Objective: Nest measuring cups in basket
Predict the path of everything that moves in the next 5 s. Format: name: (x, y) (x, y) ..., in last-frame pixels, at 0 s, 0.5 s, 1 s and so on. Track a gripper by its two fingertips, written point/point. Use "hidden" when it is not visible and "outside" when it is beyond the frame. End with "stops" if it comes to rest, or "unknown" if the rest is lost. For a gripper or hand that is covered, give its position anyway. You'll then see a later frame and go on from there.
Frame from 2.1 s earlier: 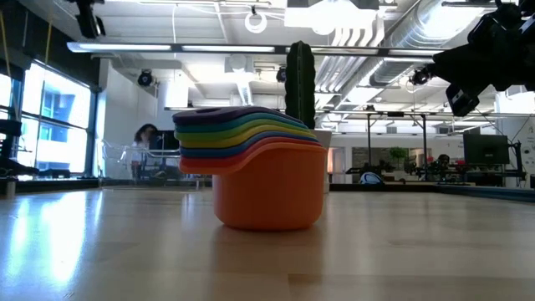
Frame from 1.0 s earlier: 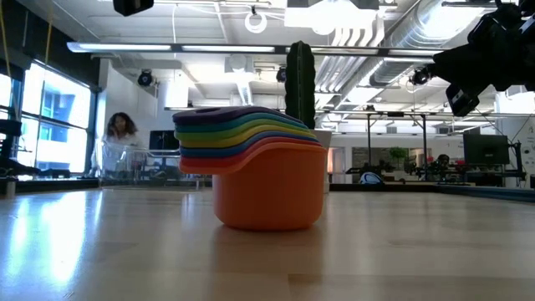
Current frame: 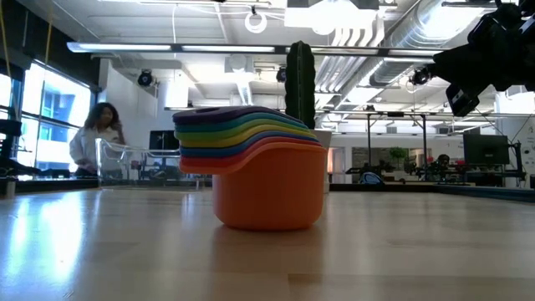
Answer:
stack of rainbow measuring cups: (256, 166) (256, 166) (256, 166) (256, 166) (256, 166) (256, 166) (255, 165) (245, 167) (237, 169) (253, 165) (263, 171)
robot's left gripper: outside (295, 8)/(293, 2) (329, 52)/(327, 46) (336, 90)/(335, 85) (329, 94)/(327, 89) (319, 92)/(316, 86) (309, 109)/(305, 103) (290, 127)/(286, 122) (264, 139)/(259, 134) (268, 113)/(263, 108) (250, 114)/(247, 111)

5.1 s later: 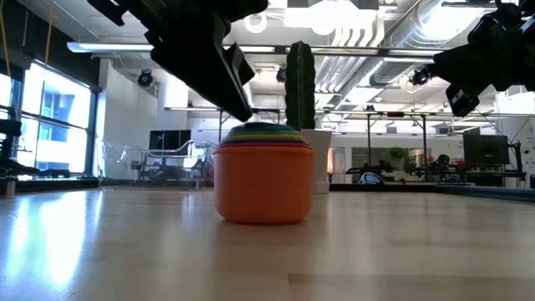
robot's left gripper: (249, 119)/(245, 116) (244, 109)/(241, 106) (279, 81)/(276, 80) (264, 93)/(263, 92) (191, 87)/(189, 85) (186, 111)/(184, 109) (193, 124)/(192, 122) (200, 122)/(198, 119) (193, 160)/(191, 158) (198, 182)/(196, 181) (209, 176)/(208, 175)
robot's right gripper: (433, 60)/(428, 68) (433, 60)/(428, 67) (433, 60)/(428, 67) (433, 60)/(428, 67) (424, 62)/(421, 69) (423, 21)/(420, 30) outside (325, 27)/(328, 36) (293, 82)/(299, 91) (302, 125)/(311, 134) (313, 169)/(323, 177)

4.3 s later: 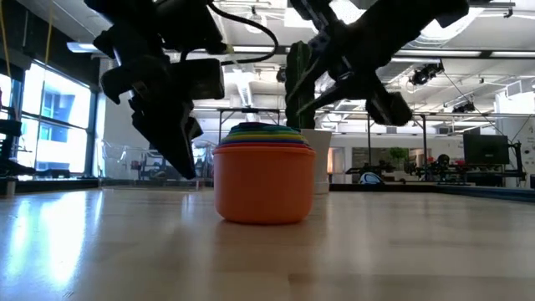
robot's left gripper: (193, 176)/(192, 175) (208, 177)/(207, 176) (209, 176)/(208, 175) (207, 177)/(206, 176) (215, 172)/(214, 171) (213, 173)/(212, 172) (202, 162)/(201, 161) (209, 147)/(208, 146) (212, 148)/(211, 146) (234, 125)/(234, 123) (231, 130)/(231, 129)
robot's right gripper: (288, 103)/(295, 113) (319, 154)/(328, 161) (294, 169)/(303, 177) (276, 158)/(284, 166) (267, 148)/(275, 157) (273, 154)/(281, 163) (282, 161)/(291, 170) (269, 146)/(278, 156) (267, 141)/(275, 151) (266, 41)/(271, 52) outside/(324, 0)

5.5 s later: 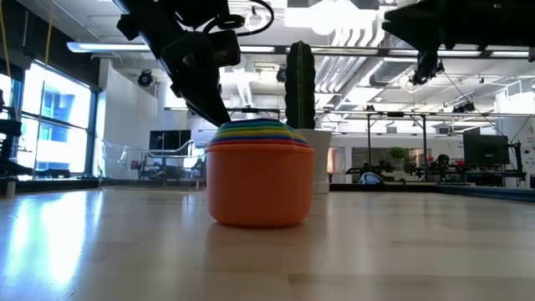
robot's left gripper: (231, 130)/(231, 129) (233, 130)/(233, 129) (246, 107)/(245, 106) (261, 53)/(258, 52) (255, 30)/(250, 31) (248, 40)/(242, 41) (246, 102)/(239, 104) (258, 114)/(228, 121) (263, 124)/(205, 136) (263, 156)/(205, 169) (265, 167)/(210, 179)
robot's right gripper: (383, 14)/(381, 21) (407, 35)/(405, 42) (403, 94)/(403, 100) (406, 101)/(405, 107) (406, 102)/(405, 107) (406, 102)/(405, 108) (405, 108)/(405, 114) stops

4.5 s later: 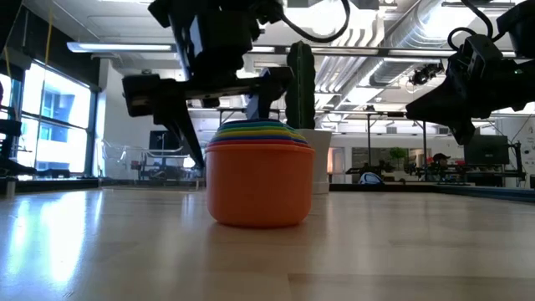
stack of rainbow measuring cups: (260, 172) (260, 172) (260, 172) (260, 172) (262, 170) (264, 167) (267, 166) (276, 167) (263, 166) (266, 166) (278, 144)
robot's left gripper: (263, 156)/(205, 169) (265, 167)/(210, 179) (260, 171)/(222, 180) (250, 174)/(226, 178) (247, 175)/(225, 179) (243, 177)/(224, 181) (234, 178)/(218, 182) (234, 173)/(221, 176) (229, 165)/(225, 167) (236, 163)/(233, 164) (248, 150)/(246, 151)

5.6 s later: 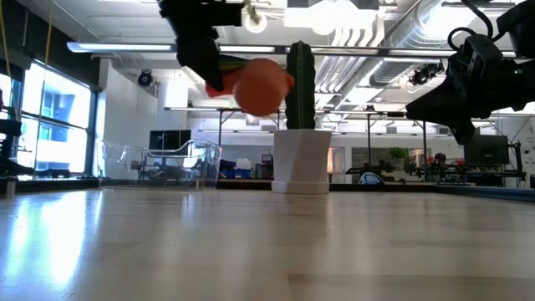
stack of rainbow measuring cups: (254, 84) (198, 89) (186, 112) (182, 132) (188, 145) (190, 154) (193, 162) (195, 165) stops
clear plastic basket: (160, 165) (160, 165) (160, 165) (160, 165) (162, 165) (165, 165) (167, 165) (170, 165) stops
robot's left gripper: (224, 89)/(224, 90) (170, 86)/(171, 88) (150, 108)/(151, 110) (160, 120)/(160, 122) (172, 133)/(171, 135) (176, 147)/(176, 148) (178, 150)/(178, 152) (184, 146)/(183, 148) (183, 152)/(182, 154) stops

